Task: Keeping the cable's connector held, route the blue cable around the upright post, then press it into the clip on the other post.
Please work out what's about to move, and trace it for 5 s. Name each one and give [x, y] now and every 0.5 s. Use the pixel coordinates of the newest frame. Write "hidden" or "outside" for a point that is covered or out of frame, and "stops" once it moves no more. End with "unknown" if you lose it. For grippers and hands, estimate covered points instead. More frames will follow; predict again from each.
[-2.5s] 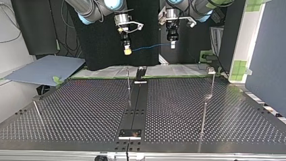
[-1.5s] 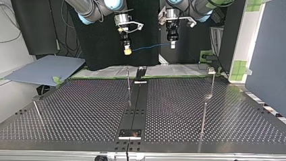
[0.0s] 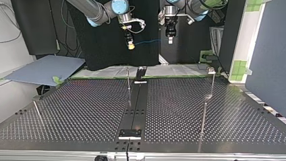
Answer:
blue cable: [153, 41] [156, 43] [158, 44] [162, 54] [172, 67] [184, 79] [189, 90] [193, 102] [198, 113] [195, 112] [192, 112]
robot's left gripper: [170, 42] [165, 41] [170, 43] [174, 57] [185, 70] [211, 87] [224, 102] [234, 118] [241, 136] [239, 136] [225, 129]
robot's right gripper: [131, 45] [132, 42] [139, 49] [143, 61] [144, 71] [147, 84] [146, 99] [154, 107] [157, 111] [154, 112] [152, 110]

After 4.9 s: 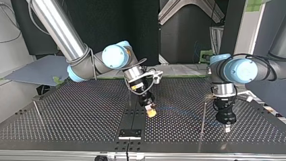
blue cable: [192, 112] [189, 110] [185, 107] [184, 105] [182, 103] [181, 100] [181, 95] [181, 93] [180, 93] stops
robot's left gripper: [227, 130] [224, 128] [211, 117] [210, 115] [210, 116] [208, 113] stops
robot's right gripper: [152, 111] [151, 107] [152, 103] [150, 100] [147, 94] [143, 87] [143, 78] [143, 72] [142, 68] [141, 64] [138, 59]

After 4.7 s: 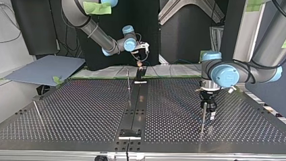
blue cable: [179, 92] [178, 91] [177, 90] [176, 90] [175, 89] stops
robot's right gripper: [139, 62] [136, 58] [131, 55] [126, 53] [123, 52] [120, 54] [116, 54] [115, 52] [113, 53] stops

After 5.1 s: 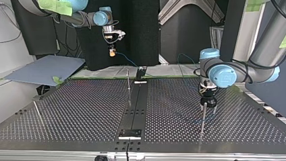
robot's left gripper: [208, 110] [207, 106] [209, 102] [214, 103] [214, 101] [211, 92] [210, 92] [210, 86] [207, 82] [216, 81] [234, 84]

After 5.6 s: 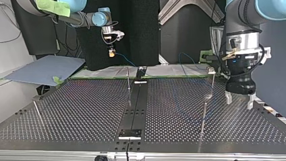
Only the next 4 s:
robot's left gripper: [239, 104] [223, 98] [219, 97] [214, 96] [213, 96] [212, 96] [216, 93] stops

